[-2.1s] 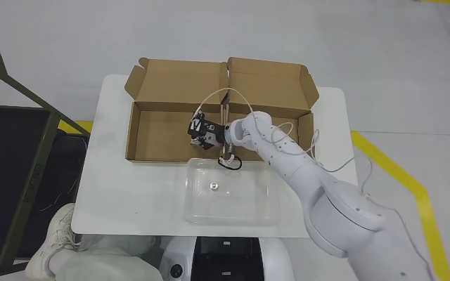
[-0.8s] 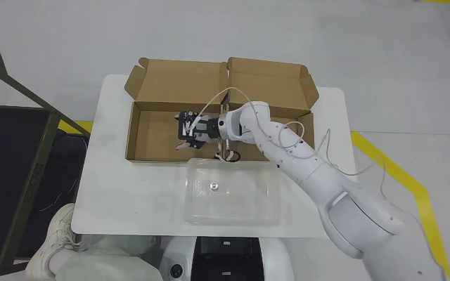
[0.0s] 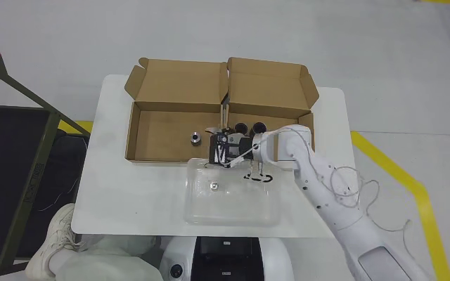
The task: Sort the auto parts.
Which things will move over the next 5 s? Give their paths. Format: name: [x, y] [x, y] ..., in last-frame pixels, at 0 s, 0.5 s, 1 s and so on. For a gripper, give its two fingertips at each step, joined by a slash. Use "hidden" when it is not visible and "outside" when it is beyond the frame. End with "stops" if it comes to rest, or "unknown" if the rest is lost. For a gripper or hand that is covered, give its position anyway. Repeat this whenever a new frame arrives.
small silver socket: [214, 186] [214, 186] [214, 186] [214, 186] [214, 186] [214, 186] [214, 186] [213, 185] [210, 180] [206, 176] [205, 170]
robot's right gripper: [206, 168]/[209, 127] [221, 180]/[227, 138] [221, 189]/[233, 145] [220, 191]/[234, 146] [217, 202]/[224, 155] [212, 206]/[217, 162] [211, 204]/[214, 171] [211, 197]/[213, 176] [210, 185]/[210, 183] [205, 180]/[205, 178] [203, 168]/[203, 165]

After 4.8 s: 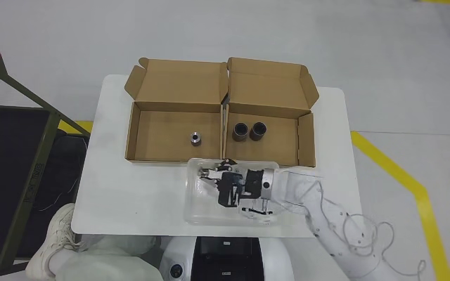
small silver socket: [204, 173] [207, 166] [217, 161] [221, 147] [209, 131] [201, 125] hidden hidden hidden hidden hidden
robot's right gripper: [201, 174]/[201, 171] [203, 167]/[204, 164] [218, 165]/[219, 161] [222, 150]/[224, 147] [209, 134]/[211, 132] [199, 124]/[200, 122] [200, 118]/[201, 116] [197, 120]/[198, 119] [198, 123]/[198, 121] [196, 127]/[201, 117] [191, 123]/[196, 113]

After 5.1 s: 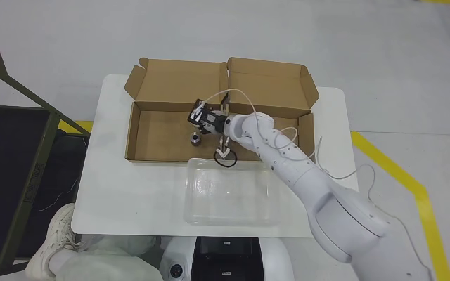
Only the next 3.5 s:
robot's right gripper: [190, 122]/[195, 112] [178, 126]/[184, 112] [195, 138]/[203, 118] [233, 142]/[245, 121] [277, 150]/[300, 128] [300, 168]/[337, 141] [309, 173]/[352, 145] unknown

